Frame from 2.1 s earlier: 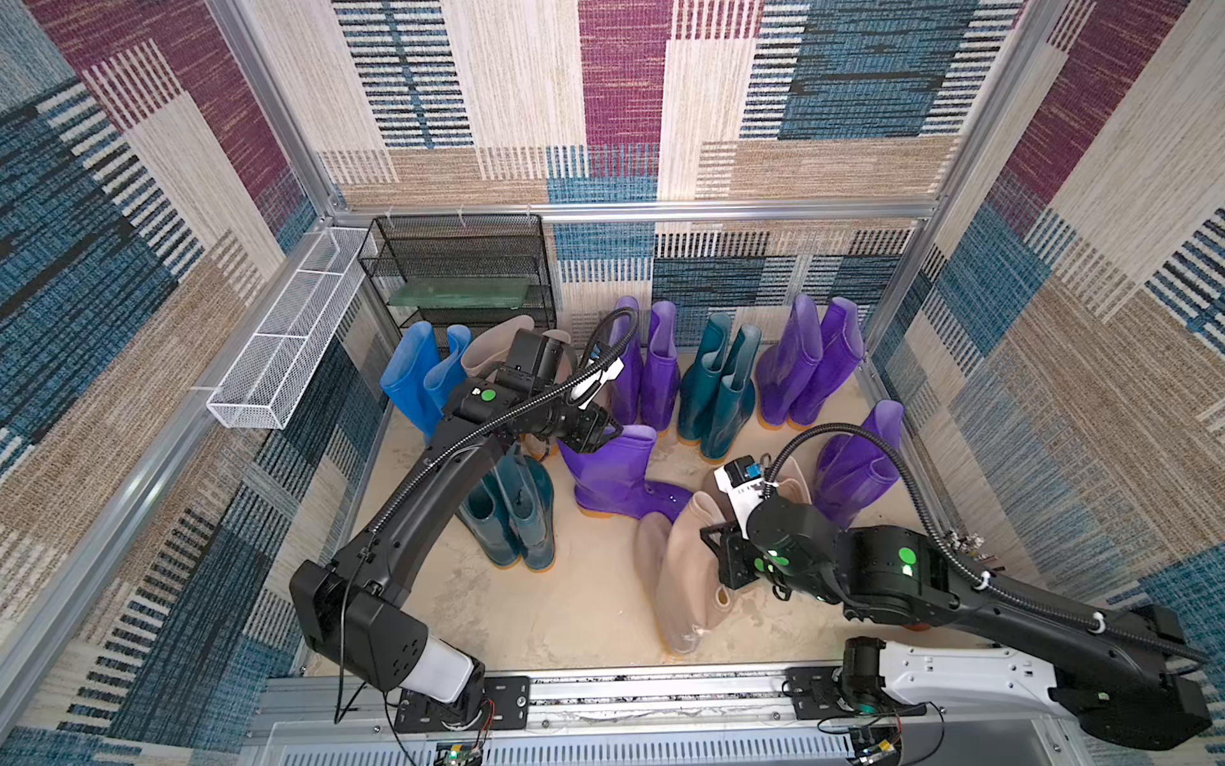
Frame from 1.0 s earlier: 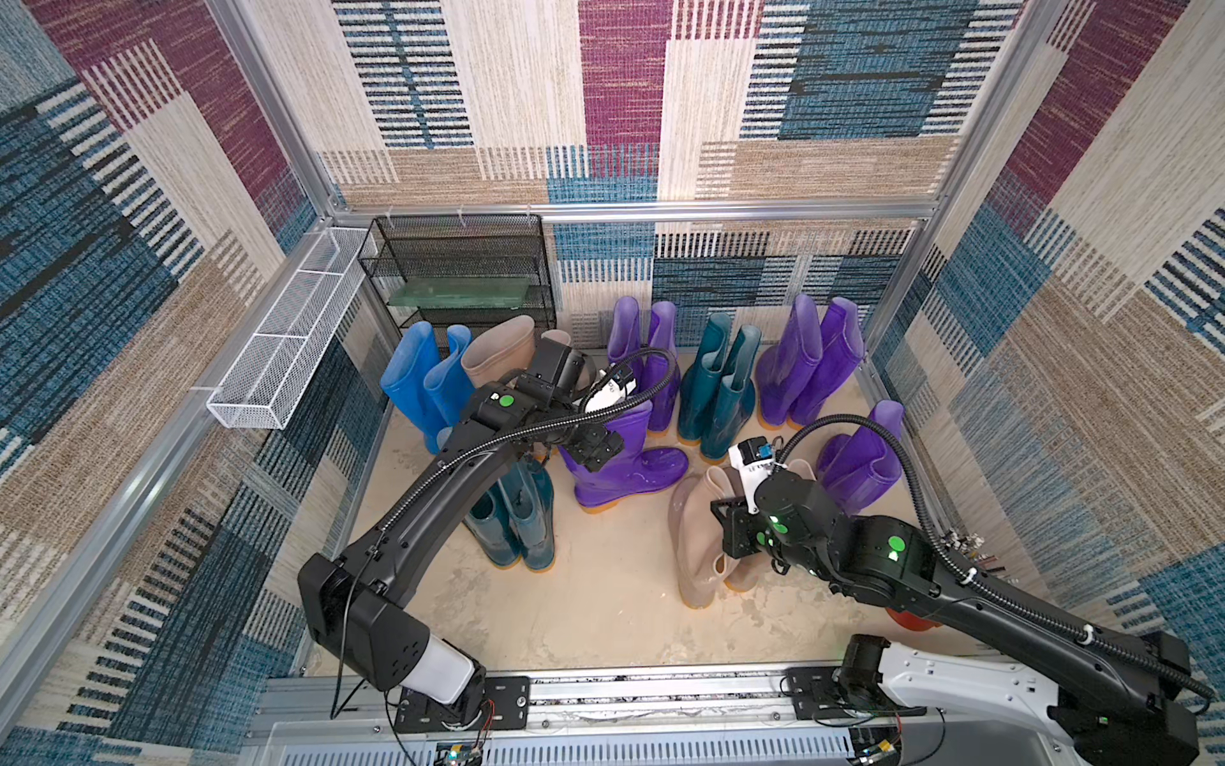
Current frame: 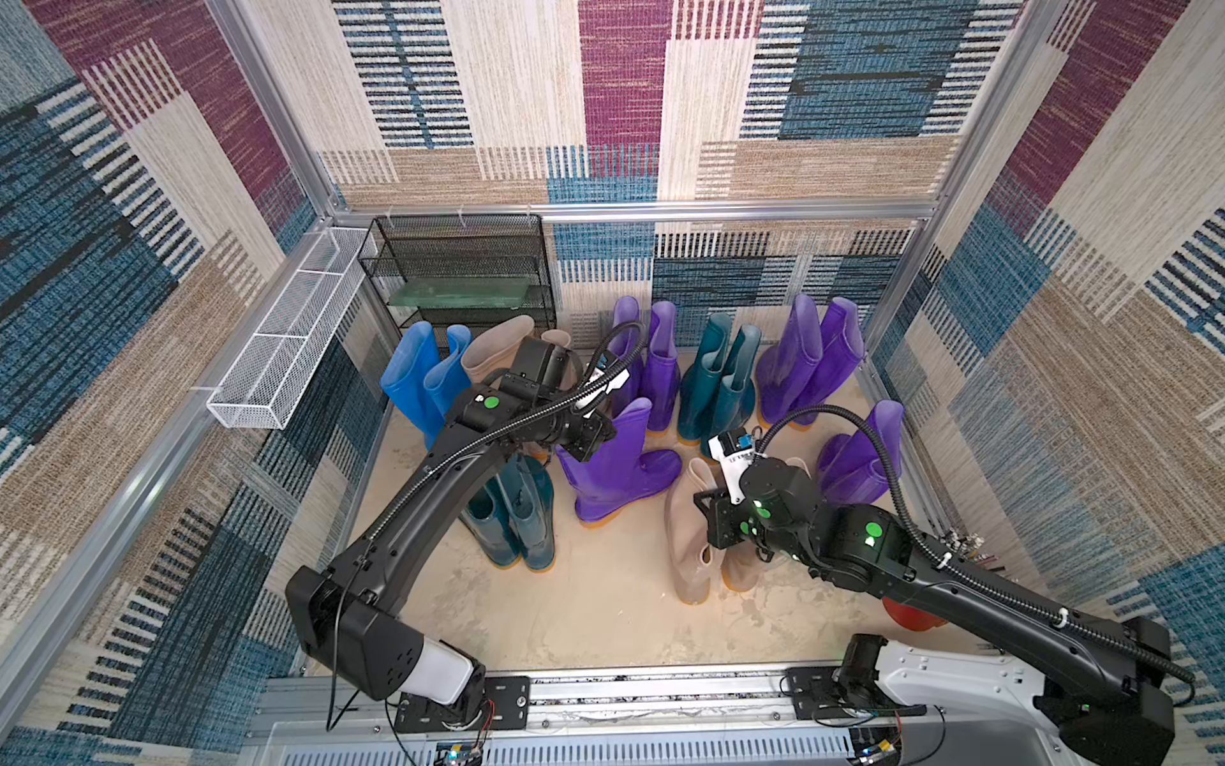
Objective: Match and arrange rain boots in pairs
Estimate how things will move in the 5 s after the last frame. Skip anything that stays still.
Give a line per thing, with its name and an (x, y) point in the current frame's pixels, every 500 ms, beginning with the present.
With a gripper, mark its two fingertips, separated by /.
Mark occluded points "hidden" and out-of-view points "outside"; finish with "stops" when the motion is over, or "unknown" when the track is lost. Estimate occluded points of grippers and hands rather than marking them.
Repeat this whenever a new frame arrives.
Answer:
purple rain boot: (616, 467) (601, 445) (582, 402) (580, 356) (584, 372) (586, 337) (612, 356) (603, 373) (596, 380) (587, 386) (598, 381)
beige rain boot: (691, 530) (666, 511) (630, 515) (597, 500) (634, 473) stops
beige rain boot: (760, 523) (760, 523) (760, 523) (760, 523) (760, 523) (760, 523) (760, 523) (743, 515) (707, 507) (693, 492) (689, 492)
robot's left gripper: (614, 431)/(616, 433) (595, 440)/(598, 441) (566, 359)/(570, 360) (561, 318)/(565, 319) (566, 331)/(570, 332) (558, 299)/(562, 300) (580, 305)/(584, 306) (576, 330)/(580, 331) (574, 331)/(577, 332) (566, 336)/(570, 338) (586, 317)/(589, 319)
robot's right gripper: (696, 498)/(698, 497) (663, 477)/(666, 476) (628, 480)/(631, 479) (605, 463)/(607, 463) (634, 441)/(638, 441) (659, 415)/(705, 412) (764, 463)/(819, 465) (753, 481)/(757, 481) (715, 472)/(720, 471) (697, 458)/(703, 457) (677, 440)/(707, 443)

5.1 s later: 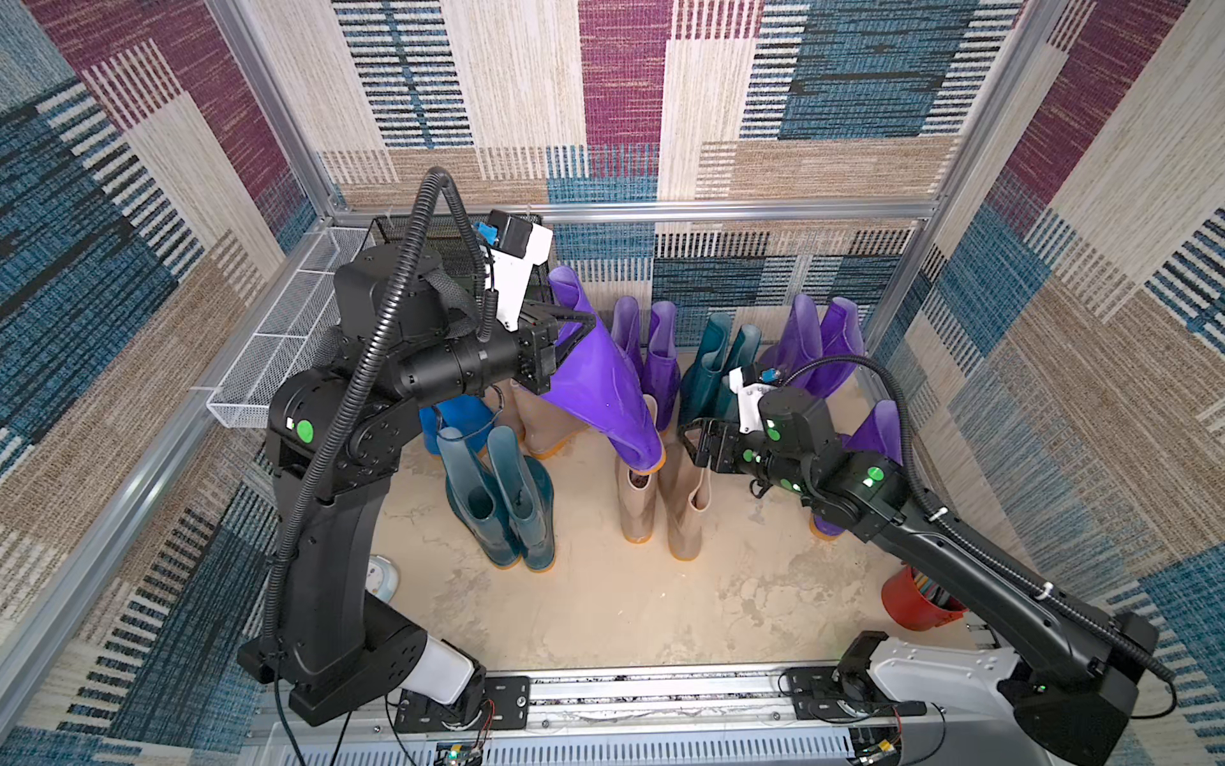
purple rain boot: (601, 379) (630, 377) (649, 370) (656, 366) (684, 366) (720, 359) (789, 374) (800, 434) (780, 444) (767, 454) (760, 462)
robot's left gripper: (591, 319)/(594, 320) (621, 308)/(624, 309) (647, 309)/(649, 310) (660, 306)/(663, 307) (674, 307)/(677, 308) (632, 281)/(670, 297) (566, 329)/(621, 348) (567, 397)/(616, 415) (567, 406)/(614, 425) stops
robot's right gripper: (680, 430)/(716, 433) (700, 407)/(746, 397) (690, 409)/(744, 380) (632, 436)/(692, 397) (684, 379)/(692, 377) (725, 381)/(732, 379) (815, 392)/(822, 393) (819, 444)/(825, 445) (780, 453)/(785, 454) (771, 449)/(775, 450) (757, 448)/(802, 458)

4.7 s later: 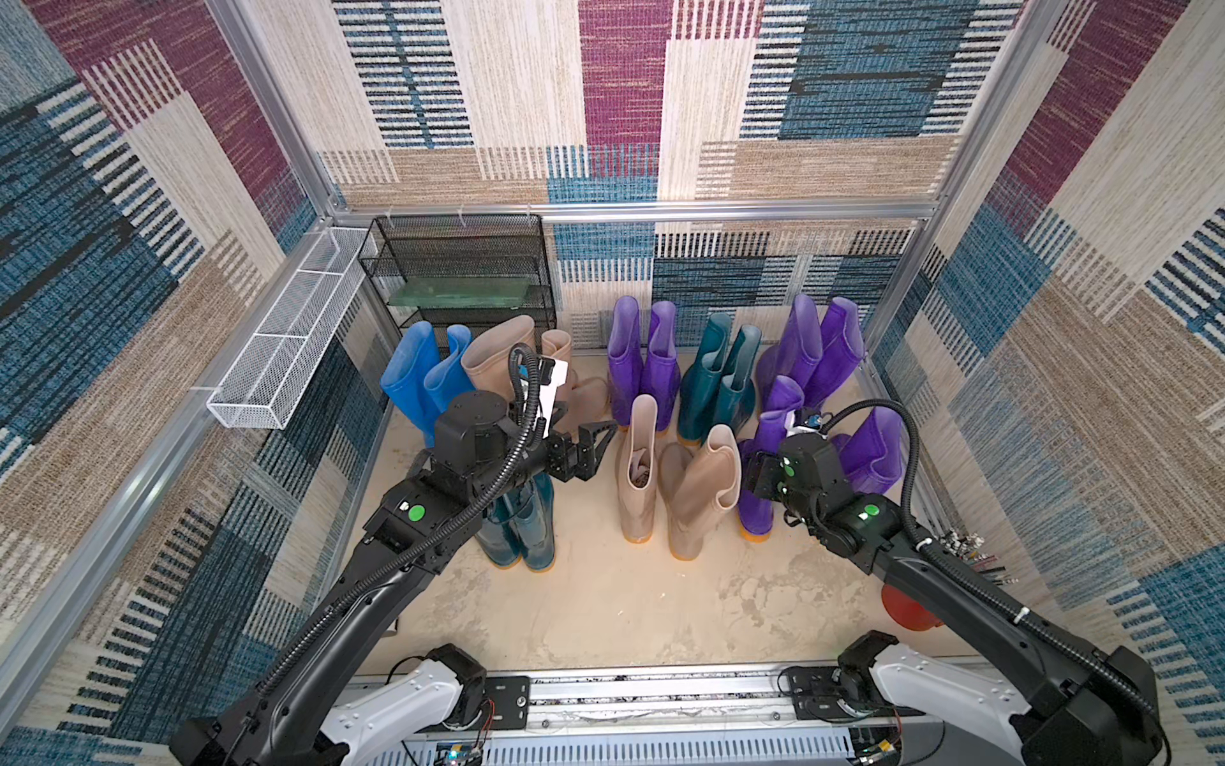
purple rain boot: (856, 469) (856, 469) (848, 469) (832, 470) (813, 477) (804, 483) stops
teal rain boot: (478, 500) (478, 500) (478, 500) (478, 500) (478, 500) (478, 500) (479, 500) (485, 502) (515, 503) (542, 491) (549, 490)
teal rain boot: (524, 498) (524, 498) (524, 498) (524, 498) (524, 498) (524, 498) (524, 498) (531, 502) (565, 509) (584, 494) (589, 496)
robot's left gripper: (569, 406)/(616, 425) (569, 406)/(615, 426) (566, 405)/(613, 424) (566, 404)/(611, 422) (566, 404)/(611, 422) (544, 399)/(595, 411) (459, 446)/(503, 436) (496, 458)/(498, 457) (546, 463)/(548, 463) (560, 443)/(562, 442) (549, 428)/(582, 431)
robot's right gripper: (747, 457)/(783, 464) (785, 421)/(835, 434) (870, 405)/(927, 434) (846, 422)/(847, 423) (812, 430)/(816, 431) (799, 412)/(839, 421) (770, 403)/(817, 403) (770, 411)/(817, 410) (770, 409)/(817, 409) (770, 410)/(816, 409) (777, 418)/(830, 422)

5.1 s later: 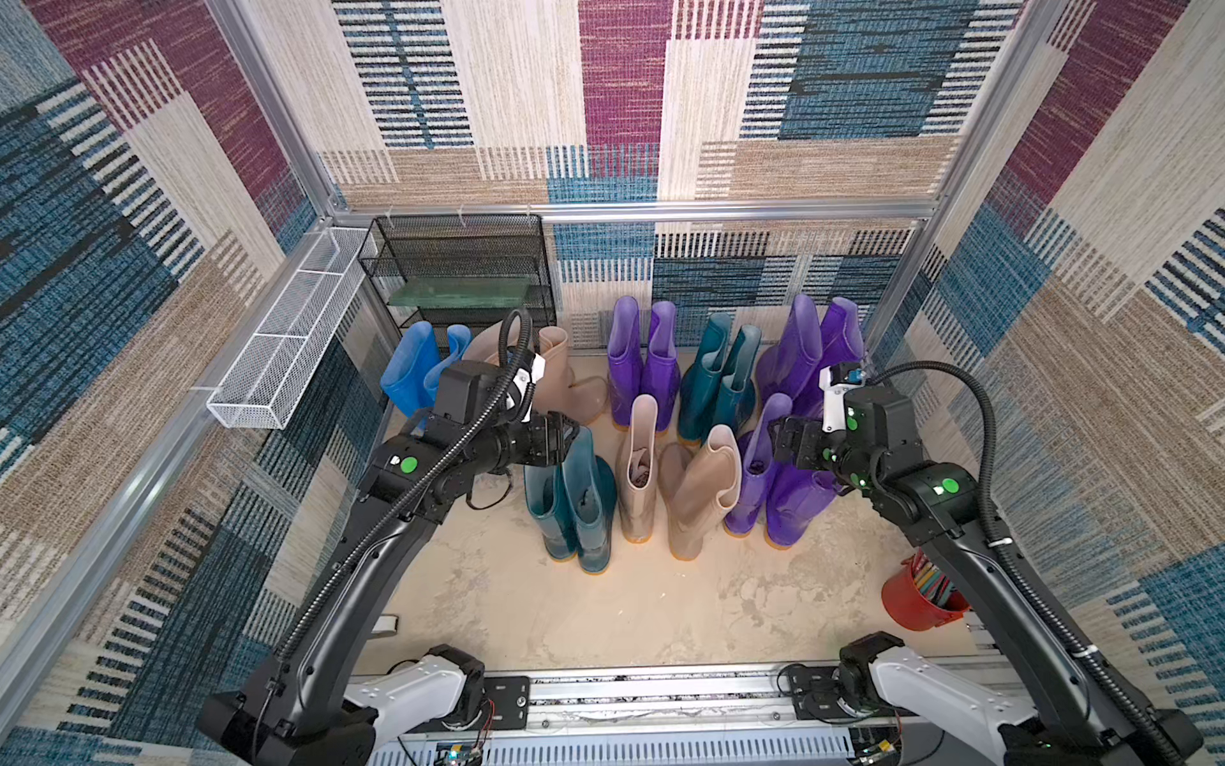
purple rain boot: (756, 465) (756, 468) (754, 480) (750, 497) (747, 506) stops
purple rain boot: (804, 483) (801, 487) (799, 495) (797, 506) stops
robot's left gripper: (546, 425)/(579, 428) (540, 432)/(573, 438) (541, 430)/(573, 437) (540, 430)/(573, 437) (489, 412)/(550, 421) (438, 443)/(505, 456) (409, 384)/(484, 388) (398, 381)/(461, 373) (408, 451)/(453, 429) (431, 489)/(477, 473) (437, 476)/(483, 463)
robot's right gripper: (770, 425)/(822, 429) (781, 435)/(782, 435) (775, 458)/(778, 458) (757, 465)/(765, 465) (773, 412)/(825, 414) (837, 371)/(901, 377) (913, 356)/(974, 372) (889, 362)/(942, 374) (850, 369)/(896, 375) (833, 373)/(880, 375) (832, 379)/(880, 383)

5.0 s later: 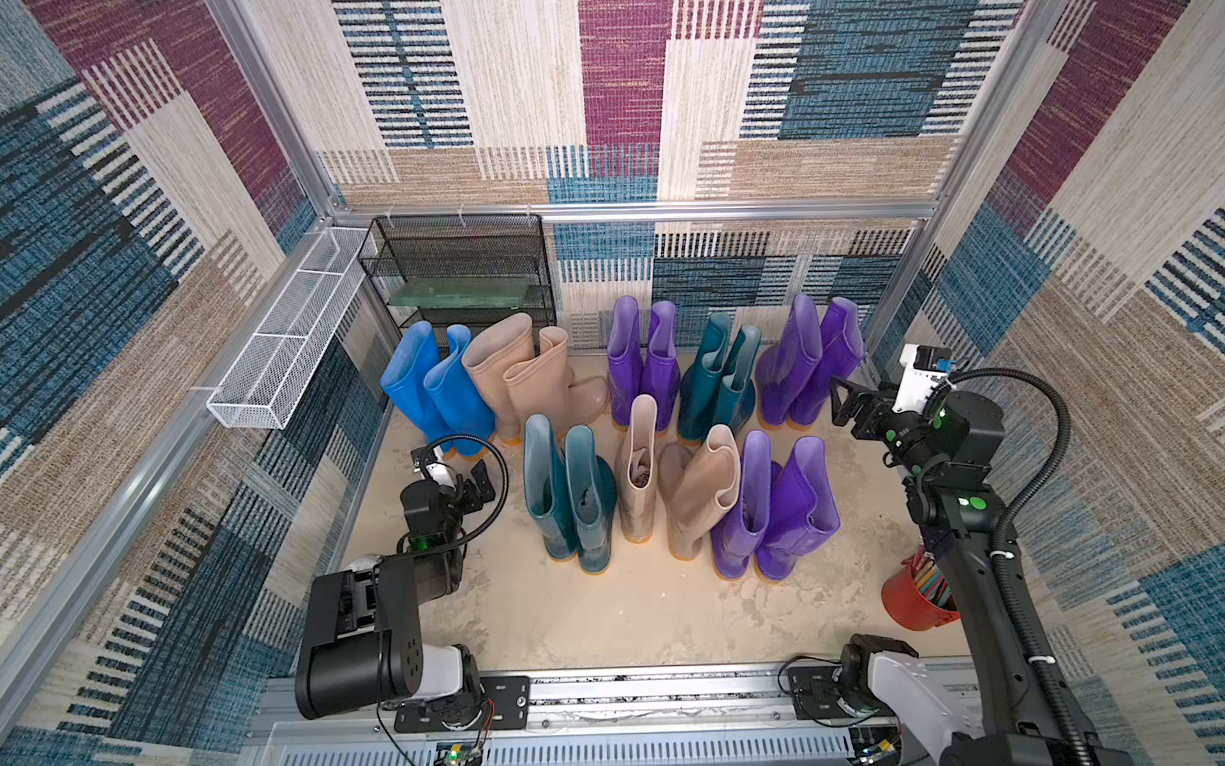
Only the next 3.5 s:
robot's left gripper: (437, 476)/(483, 463) (457, 463)/(502, 458) (460, 460)/(506, 456) stops
robot's right gripper: (832, 379)/(880, 383) (838, 393)/(888, 400) (824, 427)/(872, 433) (806, 442)/(850, 448) (794, 452)/(839, 457) (803, 441)/(850, 449) stops

